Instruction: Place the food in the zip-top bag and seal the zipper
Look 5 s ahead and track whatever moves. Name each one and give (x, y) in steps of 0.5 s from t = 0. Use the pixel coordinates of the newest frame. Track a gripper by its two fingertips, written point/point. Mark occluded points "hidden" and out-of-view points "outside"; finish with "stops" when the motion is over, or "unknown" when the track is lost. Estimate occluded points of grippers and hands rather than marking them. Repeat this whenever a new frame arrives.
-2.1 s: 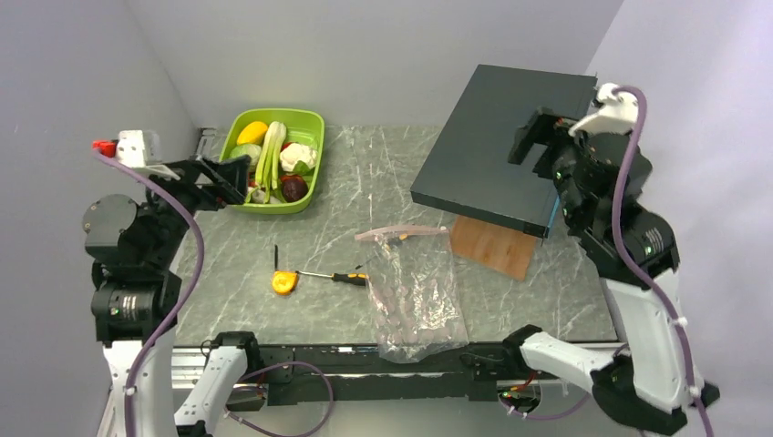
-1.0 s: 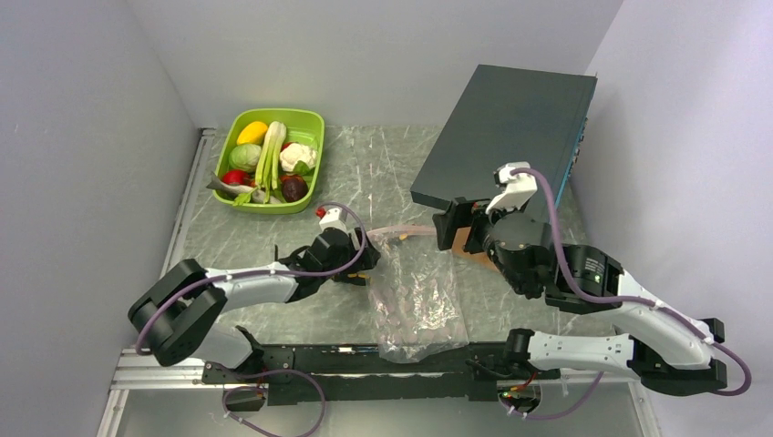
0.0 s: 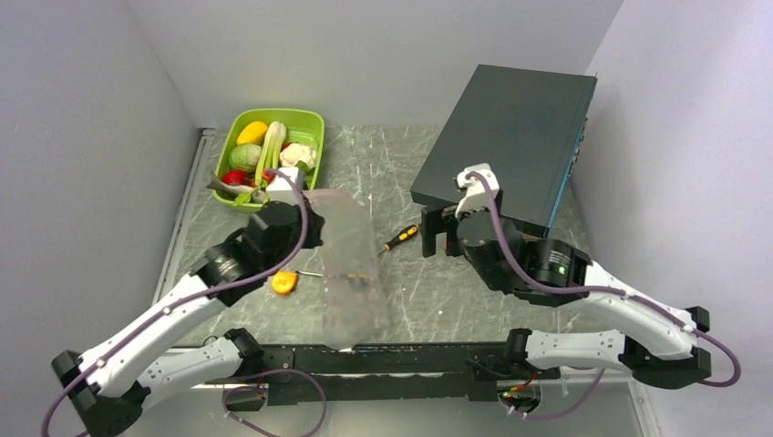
clear zip-top bag: (349, 268) (332, 264) (334, 270) (335, 272) (335, 275) (335, 277) (340, 265) (384, 250) (420, 251) (392, 257) (391, 246)
robot's left gripper: (322, 219)/(322, 219) (309, 232)/(309, 232) (312, 236)/(312, 236) (310, 237)/(310, 237) (314, 237)/(314, 237) (317, 236)/(317, 236) (308, 236)/(329, 246) (290, 225)/(321, 243) (294, 221)/(329, 234) (279, 210)/(315, 217) (267, 189)/(301, 183)
robot's right gripper: (422, 223)/(465, 211) (371, 208)/(414, 203) (355, 194)/(388, 212) (355, 206)/(380, 228) (343, 194)/(358, 211) (342, 203)/(351, 214) (353, 211)/(353, 212) (394, 219)/(394, 218) (439, 230)/(439, 229) (367, 241)/(367, 241) (366, 223)/(367, 223)

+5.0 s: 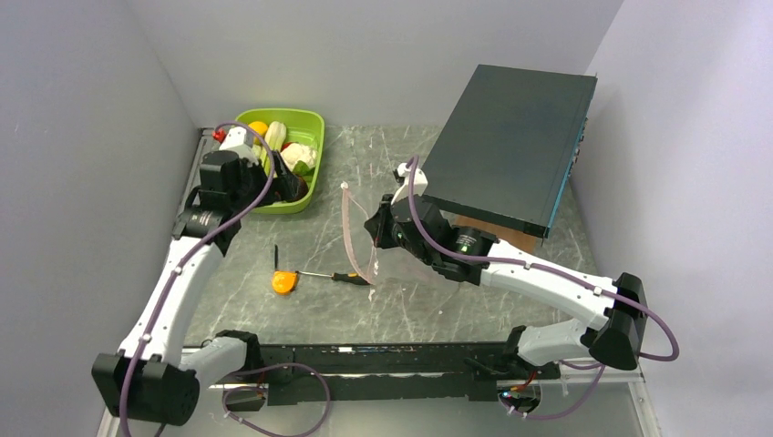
clear zip-top bag: (391, 245) (393, 249) (394, 252) (396, 256) (396, 256) (396, 256) (399, 253) (408, 243) (406, 226) stops
dark red round fruit: (294, 188) (294, 188) (294, 188) (294, 188) (294, 188) (294, 185) (309, 176) (351, 176) (370, 197) (379, 212) (377, 212)
robot's left gripper: (264, 186)/(297, 180) (242, 170)/(275, 164) (254, 176)/(282, 172) (280, 172)/(301, 172) (281, 188)/(308, 187) (285, 187)/(305, 185) (298, 159)/(317, 158) (344, 167)/(355, 186) (366, 189)/(373, 209) (375, 202)/(382, 222) (373, 201)/(381, 221)
robot's right gripper: (367, 223)/(367, 223) (374, 228)/(375, 228) (376, 234)/(377, 234) (381, 238)/(381, 238) (381, 239)/(381, 239) (381, 239)/(381, 239) (384, 236)/(384, 236) (392, 219)/(392, 219) (398, 203)/(399, 203) (399, 198)/(400, 198) (391, 198)/(391, 198)

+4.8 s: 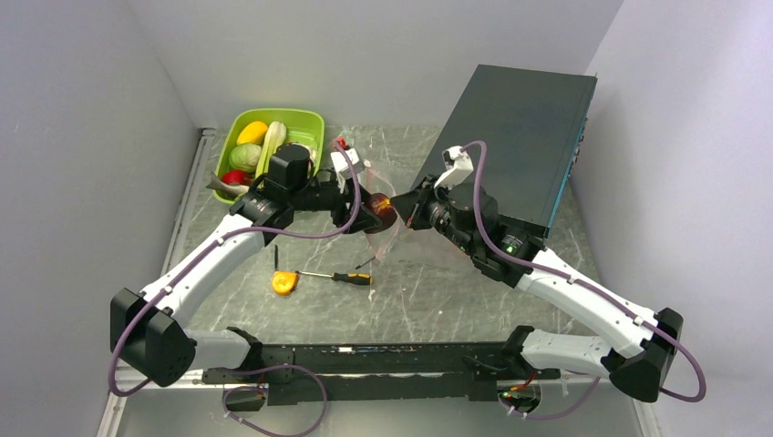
clear zip-top bag: (409, 223) (407, 223) (405, 222) (402, 221) (398, 219) stops
dark red round fruit: (378, 212) (376, 212) (374, 211) (393, 223) (421, 240) (425, 245) (420, 247) (414, 249) (409, 251) stops
robot's left gripper: (374, 202)/(381, 221) (373, 202)/(381, 222) (376, 200)/(385, 219) (366, 187)/(380, 219) (302, 159)/(334, 186) (234, 160)/(271, 166) (202, 182)/(228, 165) (218, 194)/(230, 180) (213, 177)/(224, 165) (231, 191)/(243, 176) (222, 197)/(237, 184)

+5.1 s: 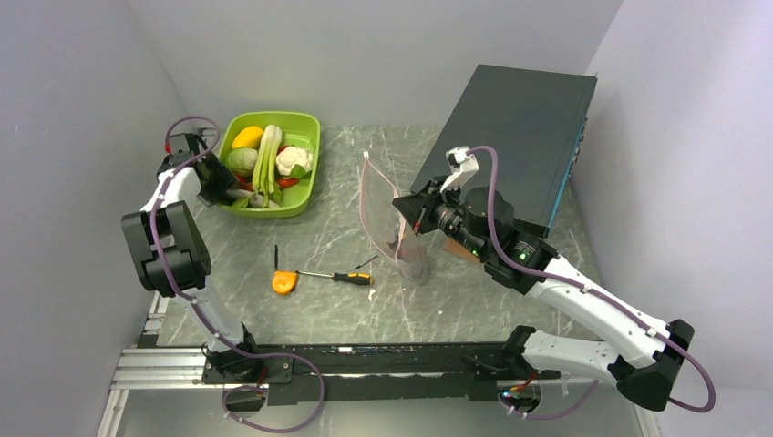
gray toy fish: (239, 196) (238, 197) (234, 192) (240, 170) (288, 172) (311, 193) (329, 198) (339, 210) (404, 254) (399, 254) (396, 254)
robot's left gripper: (221, 199)/(236, 186) (222, 198)/(224, 197) (205, 178)/(207, 177) (213, 149)/(215, 148) (273, 138)/(274, 139) (294, 182)/(295, 185) (319, 187)/(320, 190) (320, 164)/(338, 201) (318, 164)/(338, 199) (299, 150)/(326, 173) (233, 146)/(264, 143)

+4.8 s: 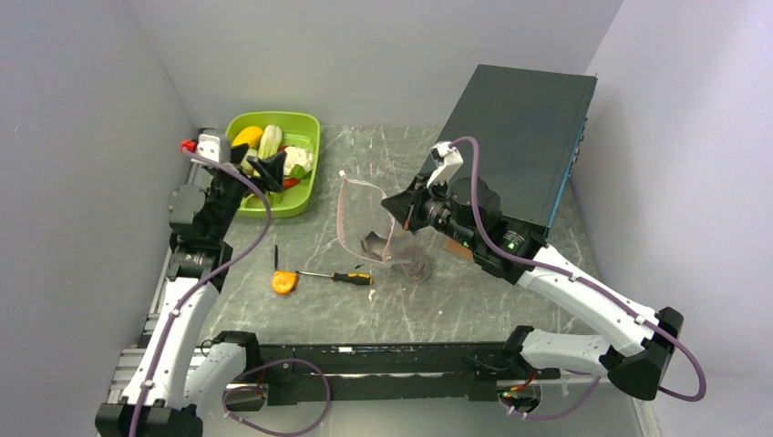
clear zip-top bag: (382, 227) (383, 227) (382, 229) (378, 234) (380, 235) (380, 236) (380, 248) (382, 253) (382, 251) (385, 249) (388, 245)
dark red round fruit: (407, 257) (407, 257) (407, 258) (399, 265) (403, 263) (404, 264) (403, 270) stops
gray toy fish: (396, 254) (396, 254) (396, 255) (390, 261) (391, 261) (391, 264) (389, 271) (390, 277) (392, 276) (394, 274) (396, 270)
red tomato: hidden (232, 187) (232, 187) (232, 187) (229, 189) (227, 192) (223, 216) (223, 219) (277, 214) (337, 214) (368, 226)
green plastic basket: (267, 164) (267, 164) (267, 164) (267, 164) (265, 165) (265, 165) (255, 179) (254, 186) stops
green cabbage: (243, 162) (243, 162) (243, 162) (243, 162) (242, 162) (242, 162) (229, 181) (226, 190) stops
robot's left gripper: (248, 145)/(284, 151) (227, 166)/(250, 156) (221, 181)/(245, 169) (215, 190)/(241, 178) (216, 192)/(243, 180) (216, 191)/(238, 184) (213, 218)/(237, 211) (207, 221)/(231, 210) (239, 201)/(259, 190) (325, 214)/(339, 218) (362, 218)/(381, 229)
robot's right gripper: (384, 201)/(384, 200) (384, 201)/(385, 201) (386, 202)/(387, 201) (388, 201)/(388, 201) (387, 202)/(387, 202) (389, 205)/(390, 205) (391, 217)/(391, 217) (393, 222)/(393, 222) (389, 223)/(390, 223) (388, 217)/(388, 217) (394, 211)/(394, 211)

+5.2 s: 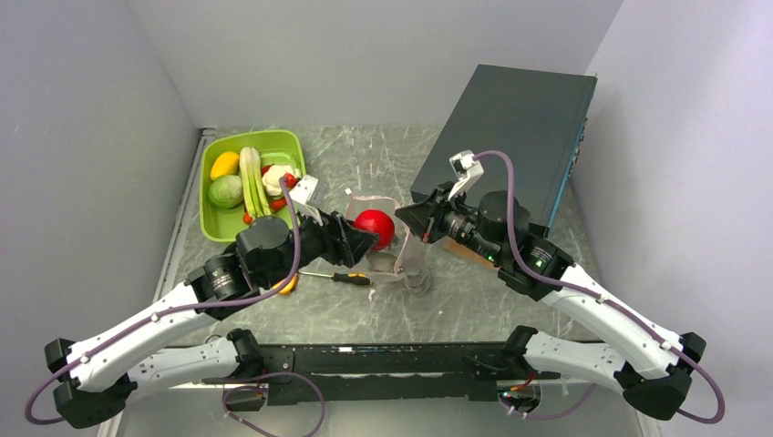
red tomato: (373, 229) (375, 231) (404, 254) (408, 258) (407, 257) (406, 254) (404, 254) stops
robot's left gripper: (357, 224)/(378, 235) (358, 223)/(379, 233) (355, 224)/(382, 239) (323, 225)/(355, 238) (270, 236)/(309, 238) (233, 228)/(268, 214) (211, 205)/(238, 183) (221, 212)/(236, 184) (221, 207)/(232, 177) (225, 201)/(227, 195) (205, 185)/(207, 183)

